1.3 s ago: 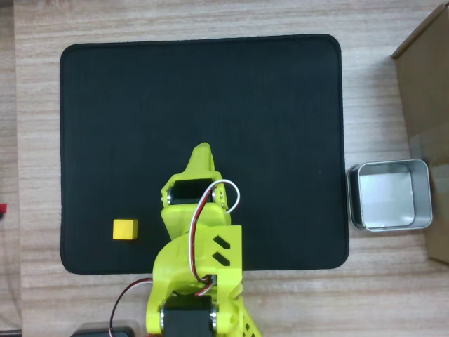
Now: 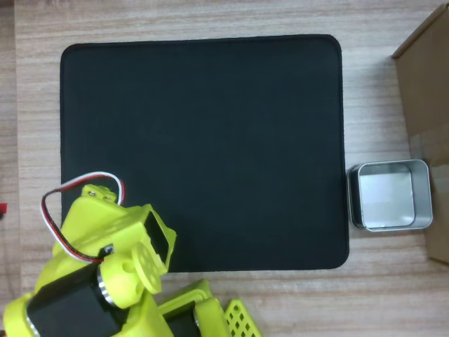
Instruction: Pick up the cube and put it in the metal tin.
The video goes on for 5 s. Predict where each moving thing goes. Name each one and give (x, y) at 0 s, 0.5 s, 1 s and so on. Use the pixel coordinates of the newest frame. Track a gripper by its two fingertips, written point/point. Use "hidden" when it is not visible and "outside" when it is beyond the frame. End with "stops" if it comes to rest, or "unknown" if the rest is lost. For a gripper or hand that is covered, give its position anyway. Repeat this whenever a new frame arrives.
yellow cube: hidden hidden hidden hidden hidden hidden (159, 184) (227, 157) hidden hidden hidden
gripper: (142, 207)/(113, 192) (149, 230)/(91, 228) (157, 225)/(108, 223) (160, 227)/(114, 225) (166, 231)/(141, 230) (158, 218)/(147, 217) (167, 181)/(155, 178) (234, 155)/(223, 147) (392, 194)/(388, 181) (419, 194)/(417, 182) (425, 189)/(422, 161)

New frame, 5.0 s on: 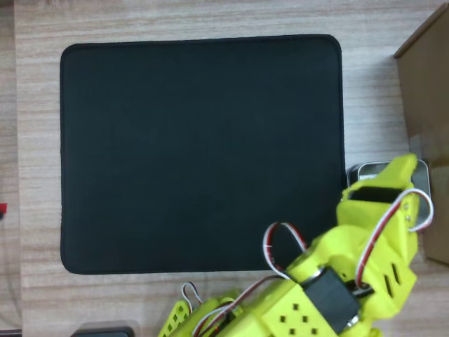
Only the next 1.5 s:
gripper: (425, 189)/(422, 161) (356, 134)/(354, 116) (258, 108)/(257, 104) (232, 121)/(232, 121)

